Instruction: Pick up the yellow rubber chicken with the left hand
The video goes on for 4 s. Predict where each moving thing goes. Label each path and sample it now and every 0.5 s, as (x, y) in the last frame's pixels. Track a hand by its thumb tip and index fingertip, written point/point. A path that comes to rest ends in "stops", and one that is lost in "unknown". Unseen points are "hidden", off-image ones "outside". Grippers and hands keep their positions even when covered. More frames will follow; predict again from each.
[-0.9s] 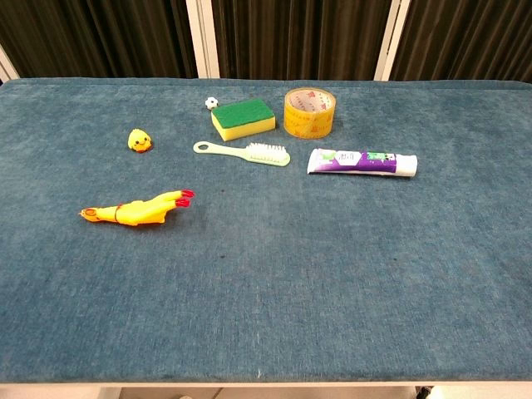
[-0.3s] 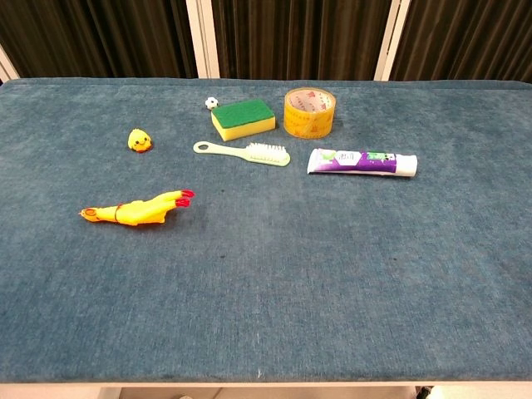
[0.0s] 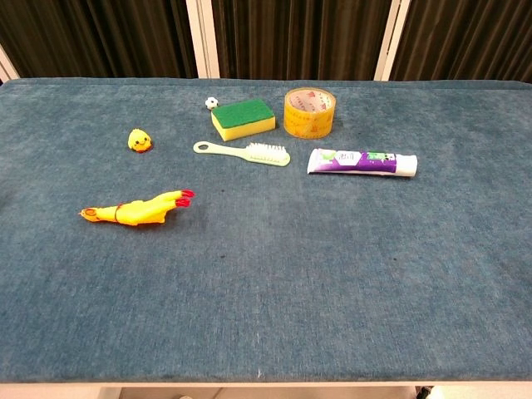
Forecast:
yellow rubber chicken: (141, 210) (141, 210) (141, 210) (141, 210) (147, 205) (141, 205) (130, 206) (85, 114) (58, 59)
five-fingered robot hand: outside (54, 214)/(88, 131) (104, 223)/(135, 159) (119, 232)/(145, 177) (154, 230)/(173, 190) (142, 219)/(155, 193) (136, 209)/(135, 198) (91, 119)/(82, 103) (63, 65)/(51, 46)

